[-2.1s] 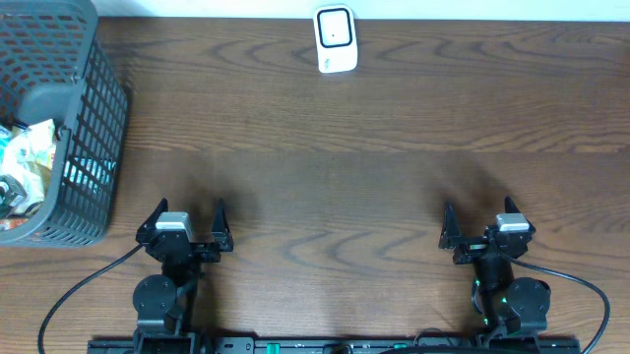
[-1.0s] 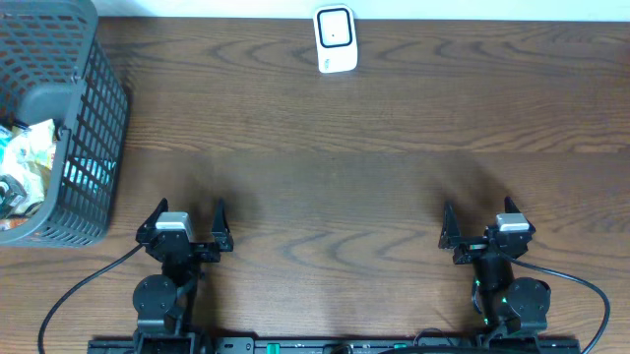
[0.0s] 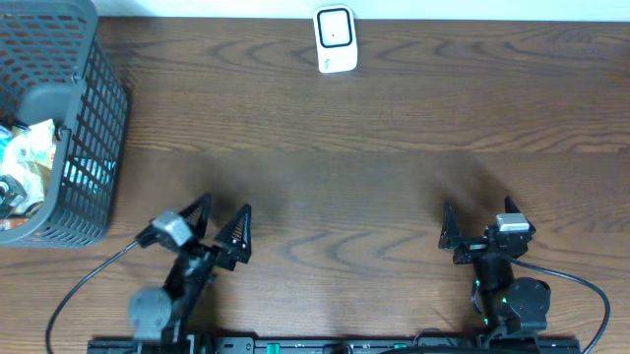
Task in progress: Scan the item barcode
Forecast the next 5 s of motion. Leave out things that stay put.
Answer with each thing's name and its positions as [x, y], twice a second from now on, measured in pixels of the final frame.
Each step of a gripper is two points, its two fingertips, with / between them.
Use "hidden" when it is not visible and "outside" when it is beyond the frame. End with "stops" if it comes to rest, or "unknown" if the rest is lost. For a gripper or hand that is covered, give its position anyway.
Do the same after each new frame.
white snack bag: [27, 167] [27, 167] hidden [27, 167] [27, 167] [27, 167] [27, 167] [27, 167] [31, 134] [12, 72] [68, 66]
teal wrapped packet: [87, 172] [87, 172] [87, 172] [87, 172] [87, 172] [87, 172] [87, 172] [87, 172] [90, 161] [94, 141] [94, 141]
dark box with round label: [7, 194] [7, 194] hidden [7, 194] hidden hidden hidden hidden hidden [22, 186] hidden
robot's left gripper: [210, 194]/[247, 206] [156, 160]/[203, 178] [113, 28]/[188, 34] outside/[19, 5] outside/[9, 85] outside/[45, 137] [18, 154]/[59, 148] [35, 148]/[46, 147] [44, 110]/[46, 110] outside outside

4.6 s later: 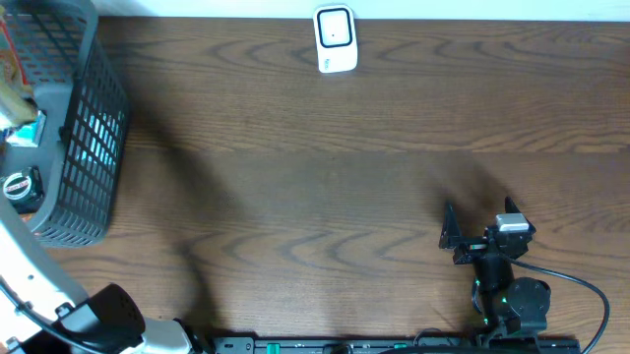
white snack bag: [6, 77] [84, 64] [177, 68] [336, 142] stops
robot's left gripper: outside outside [178, 4]/[179, 4] [266, 79]/[294, 77] [270, 95]/[319, 97] [194, 68]/[248, 65] outside/[12, 63] outside/[26, 117] [4, 131]/[45, 99] [63, 147]/[97, 126] [84, 143]/[94, 137]

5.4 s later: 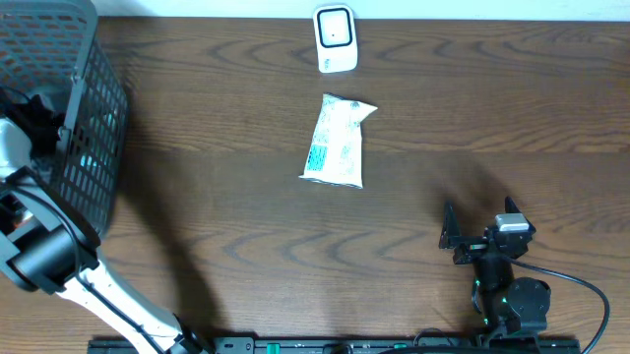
white snack bag: [336, 142] [336, 142] [336, 142] [336, 142] [336, 142] [336, 142] [336, 142] [338, 142] [350, 146] [357, 148] [357, 148]
teal wrapped packet: [94, 141] [94, 141] [89, 150] [64, 140] [29, 87] [103, 38] [256, 78] [288, 130] [313, 148] [316, 147] [310, 143]
robot's left gripper: [79, 143]/[88, 137] [59, 135]/[93, 113] [76, 148]/[108, 131] [85, 141]/[89, 138] outside outside [263, 69]/[267, 69] [290, 125]/[294, 125] [323, 136]/[332, 135] [310, 127]/[326, 125] [302, 116]/[317, 114]

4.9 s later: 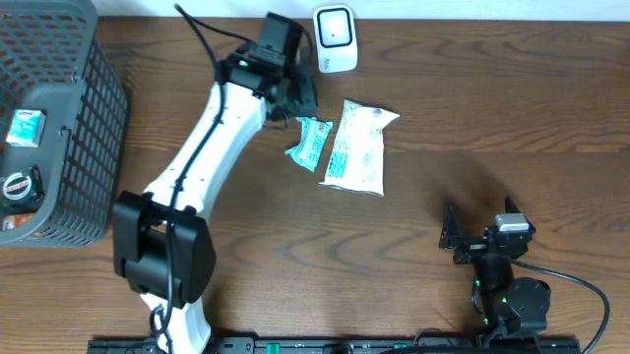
white snack bag: [357, 148] [357, 148] [371, 151] stops
robot's left gripper: [295, 103]/[311, 101] [325, 141]/[339, 140] [354, 147]/[368, 147] [305, 65]/[328, 63] [2, 36]/[38, 13] outside/[18, 150] [17, 205]/[41, 182] [31, 220]/[50, 196] [11, 228]/[27, 203] [29, 230]/[35, 221] [18, 219]/[19, 217]

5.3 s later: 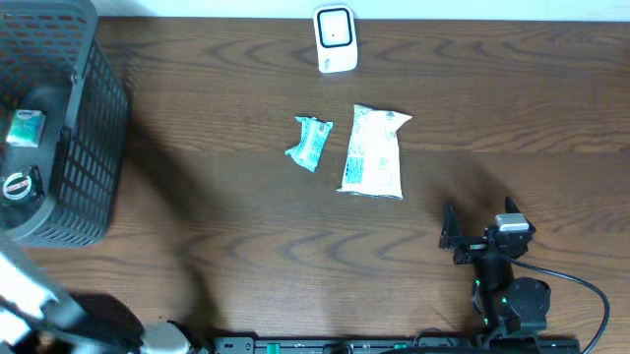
small orange pack: hidden [116, 24] hidden [271, 133] [275, 137] stops
robot's left gripper: outside [117, 21]/[119, 20] [249, 88]/[252, 89] [267, 120]/[279, 125] [256, 102]/[280, 109] [9, 31]/[45, 7] outside outside/[18, 157] [18, 189]/[34, 171] [35, 191]/[38, 186] [16, 201]/[50, 177]

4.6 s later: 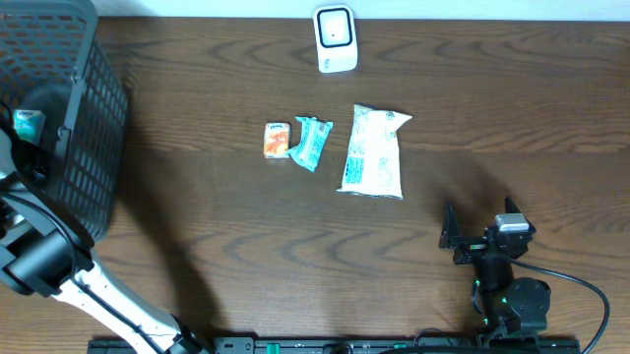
dark box with round label: hidden hidden hidden hidden [27, 189] [27, 188] [27, 186] hidden [213, 37] hidden [244, 124]
robot's left gripper: [31, 194]/[40, 184] [18, 203]/[53, 180] [6, 217]/[46, 201] outside/[34, 195] [23, 207]/[54, 185] [46, 187]/[75, 168] [45, 185]/[69, 168] outside [90, 8]/outside [224, 85]/[255, 87] [228, 123]/[256, 126]

